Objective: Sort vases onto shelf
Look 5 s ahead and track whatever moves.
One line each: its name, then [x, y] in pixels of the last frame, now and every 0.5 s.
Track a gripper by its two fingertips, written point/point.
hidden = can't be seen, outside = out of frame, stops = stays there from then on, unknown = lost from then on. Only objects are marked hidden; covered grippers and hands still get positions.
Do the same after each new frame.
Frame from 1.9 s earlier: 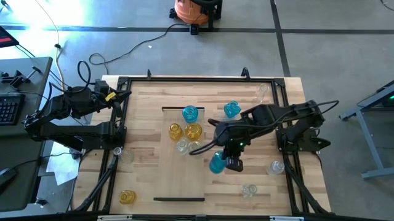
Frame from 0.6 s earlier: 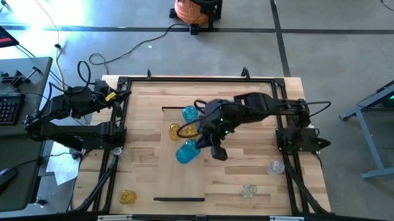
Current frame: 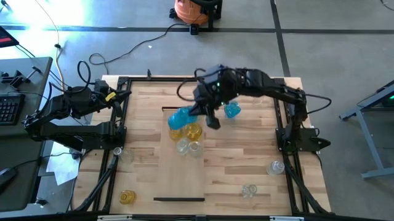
blue cylindrical glass vase: [180, 118] [179, 102] [174, 103] [173, 106] [173, 109] [173, 112] [173, 114] stops
robot's left gripper: [131, 92]/[131, 92] [133, 92]/[133, 92] [142, 97]/[142, 97] [152, 108]/[152, 108] [161, 118]/[161, 118] [165, 120]/[165, 120] [166, 118]/[166, 118] [164, 118]/[164, 118] [165, 121]/[165, 121] stops
robot's right gripper: [189, 115]/[189, 115] [188, 99]/[188, 99] [181, 98]/[181, 98] [178, 101]/[178, 101] [177, 104]/[177, 104] [178, 106]/[178, 106] [178, 109]/[178, 109] [176, 113]/[176, 113] stops

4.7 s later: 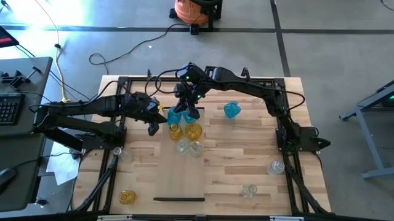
robot's right gripper: [175, 112]/[175, 112] [175, 112]/[175, 112] [176, 113]/[175, 111] [171, 112]/[171, 109] [166, 89]/[166, 85] [201, 56]/[201, 56] [223, 41]/[223, 41] [225, 36]/[225, 36] stops

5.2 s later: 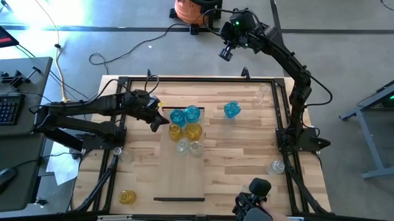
robot's left gripper: [169, 122]/[169, 122] [171, 120]/[171, 120] [172, 115]/[172, 115] [172, 122]/[172, 122] [174, 122]/[174, 122] [175, 124]/[175, 124] [175, 122]/[175, 122] [175, 121]/[175, 121] [176, 121]/[176, 121] [171, 120]/[171, 120] [172, 115]/[172, 115]

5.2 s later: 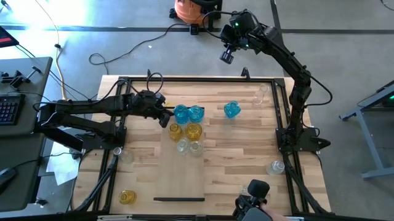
robot's left gripper: [174, 114]/[174, 114] [174, 114]/[174, 114] [172, 109]/[172, 109] [162, 122]/[162, 122] [165, 133]/[165, 133] [170, 133]/[170, 133] [172, 132]/[172, 132] [172, 132]/[172, 132] [173, 131]/[173, 131] [170, 131]/[170, 131] [155, 111]/[155, 111]
robot's right gripper: [223, 41]/[223, 41] [223, 41]/[223, 41] [223, 42]/[223, 42] [224, 43]/[224, 43] [224, 43]/[224, 43] [224, 43]/[224, 43] [224, 43]/[224, 43] [224, 43]/[224, 43] [222, 44]/[222, 44] [223, 46]/[223, 46] [235, 59]/[235, 59]

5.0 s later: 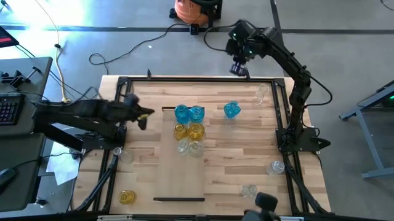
blue faceted glass vase: [232, 109] [232, 109] [232, 109] [232, 109] [232, 109] [229, 107] [228, 103] [228, 105] [231, 106] [228, 102] [226, 98]
robot's left gripper: [155, 111]/[155, 111] [141, 106]/[141, 106] [137, 111]/[137, 111] [137, 113]/[137, 113] stops
robot's right gripper: [235, 59]/[235, 59] [228, 88]/[228, 88] [236, 109]/[236, 108] [227, 112]/[230, 106] [230, 108]/[233, 100] [227, 112]/[230, 104] [226, 106]/[230, 99] [227, 107]/[229, 103] [231, 107]/[231, 106] [234, 109]/[235, 108] [226, 102]/[227, 101]

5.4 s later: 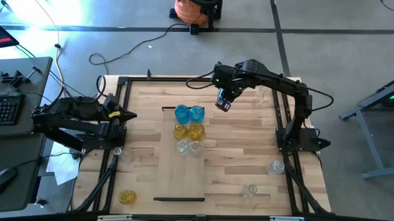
blue faceted glass vase: [223, 95] [209, 85] [194, 74] [180, 85] [166, 109] [151, 134] [152, 132] [156, 125] [159, 120] [163, 119] [164, 118]
robot's left gripper: [137, 116]/[137, 116] [137, 116]/[137, 116] [137, 116]/[137, 116] [137, 115]/[137, 115] [131, 120]/[131, 120] [124, 125]/[124, 126] [129, 133]/[129, 133] [141, 129]/[141, 129] [153, 130]/[153, 130] [160, 130]/[160, 130] [163, 131]/[163, 131]
robot's right gripper: [225, 96]/[226, 96] [225, 91]/[225, 90] [206, 73]/[206, 72] [179, 89]/[180, 88] [169, 120]/[169, 119] [158, 133]/[159, 133] [158, 131]/[159, 131] [161, 124]/[162, 123] [164, 121]/[164, 120] [167, 121]/[168, 120] [167, 121]/[167, 119]

